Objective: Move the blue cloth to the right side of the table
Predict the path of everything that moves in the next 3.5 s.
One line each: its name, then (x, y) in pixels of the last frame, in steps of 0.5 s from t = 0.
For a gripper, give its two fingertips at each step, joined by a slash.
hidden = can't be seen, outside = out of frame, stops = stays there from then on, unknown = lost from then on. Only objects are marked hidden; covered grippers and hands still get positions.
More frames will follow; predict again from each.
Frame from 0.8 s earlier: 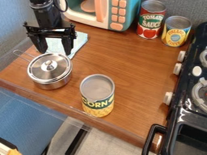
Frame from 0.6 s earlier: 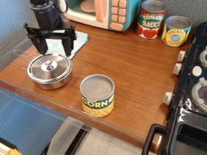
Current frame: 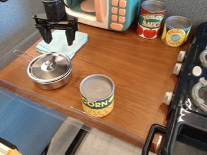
light blue cloth: (62, 43) (62, 43) (62, 43) (62, 44) (94, 53) (125, 61) (143, 68) (146, 69)
black robot gripper: (48, 43)/(70, 45) (46, 40)/(65, 45) (46, 42)/(64, 47) (47, 45)/(65, 48) (79, 51)/(98, 56) (110, 59)/(130, 64) (126, 65)/(148, 71) (128, 55)/(153, 60)

